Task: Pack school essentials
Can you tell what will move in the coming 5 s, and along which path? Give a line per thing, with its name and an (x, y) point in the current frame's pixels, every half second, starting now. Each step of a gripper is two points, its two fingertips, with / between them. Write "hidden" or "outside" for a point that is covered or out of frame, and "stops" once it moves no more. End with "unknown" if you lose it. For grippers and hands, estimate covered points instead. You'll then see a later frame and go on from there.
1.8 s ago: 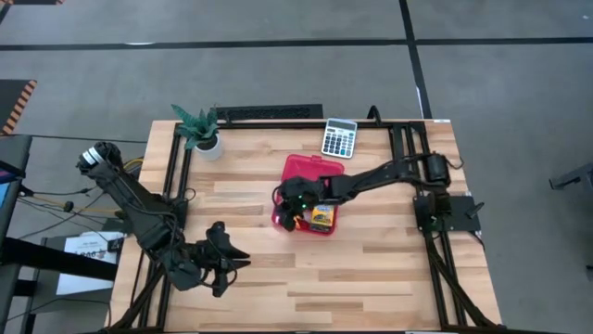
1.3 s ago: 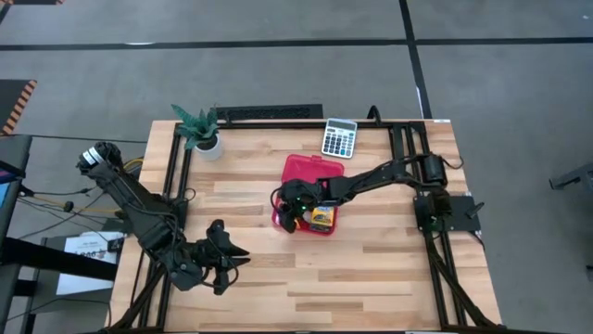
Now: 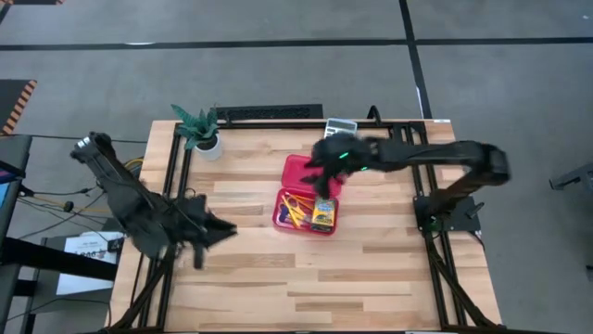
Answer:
pink plastic pencil case: (309, 195) (309, 195) (309, 195) (309, 195) (308, 195) (310, 199) (321, 208) (326, 213) stops
yellow scissors: (293, 210) (293, 210) (293, 210) (293, 210) (292, 210) (296, 216) (317, 233) (326, 240) stops
yellow crayon box: (323, 213) (323, 213) (323, 213) (323, 213) (323, 213) (328, 216) (345, 218) (352, 219) (349, 219) stops
robot's left gripper: (236, 227)/(236, 232) (217, 180)/(218, 184) (266, 206)/(268, 209) (273, 218)/(273, 218) (276, 220)/(276, 220) (276, 216)/(276, 216) (277, 213)/(277, 213) (288, 193)/(288, 193) (292, 184)/(292, 184) stops
robot's right gripper: (299, 183)/(303, 170) (357, 147)/(369, 142) (351, 171)/(362, 170) (341, 171)/(349, 171) (335, 173)/(344, 173) (337, 171)/(339, 170) (333, 171)/(333, 171) (332, 167)/(332, 167) (329, 169)/(329, 169) (326, 168)/(327, 167) (328, 176)/(331, 172)

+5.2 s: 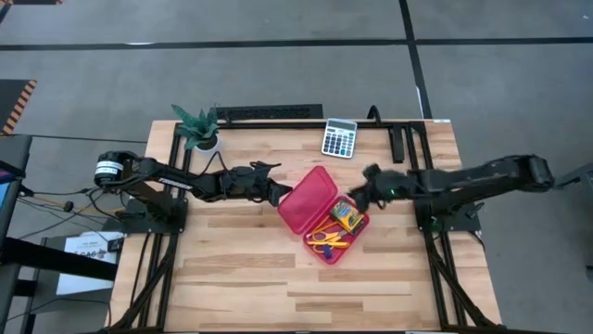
pink plastic pencil case: (323, 214) (321, 216) (324, 217) (327, 219) (322, 218) (313, 218) (310, 220) (307, 225) (308, 226) stops
yellow scissors: (326, 241) (326, 241) (330, 242) (333, 242) (324, 239) (311, 234) (306, 235) (302, 240) (301, 239) (300, 238) (299, 233)
yellow crayon box: (347, 216) (347, 216) (348, 215) (348, 214) (339, 210) (328, 206) (322, 206) (317, 211) (320, 213) (322, 214) (326, 229)
robot's left gripper: (293, 189)/(293, 189) (287, 188)/(287, 188) (281, 197)/(281, 197) (308, 199)/(308, 199) (316, 199)/(316, 199) (311, 207)/(311, 207) (311, 217)/(311, 217) (309, 226)/(309, 226) (283, 263)/(283, 263) (285, 243)/(285, 243) (278, 227)/(278, 227)
robot's right gripper: (346, 194)/(349, 192) (381, 232)/(385, 229) (369, 242)/(372, 240) (360, 240)/(364, 238) (344, 236)/(347, 234) (327, 226)/(330, 223) (330, 210)/(333, 207) (328, 218)/(332, 216) (330, 200)/(334, 197) (335, 207)/(338, 204) (338, 230)/(341, 228)

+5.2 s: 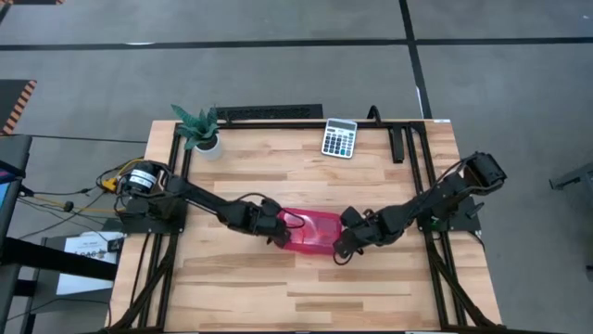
pink plastic pencil case: (309, 231) (307, 222) (305, 213) stops
yellow scissors: (298, 231) (297, 222) (296, 212) stops
yellow crayon box: (327, 235) (324, 226) (322, 217) stops
robot's left gripper: (279, 224)/(279, 224) (277, 228)/(277, 228) (266, 206)/(266, 206) (283, 209)/(283, 209) (245, 165)/(245, 165) (180, 136)/(180, 136) (210, 179)/(210, 179) (226, 202)/(226, 202) stops
robot's right gripper: (338, 234)/(341, 232) (340, 227)/(342, 225) (341, 212)/(344, 209) (316, 209)/(318, 206) (349, 173)/(349, 169) (413, 158)/(412, 154) (391, 175)/(391, 171) (379, 188)/(378, 185) (373, 194)/(372, 191) stops

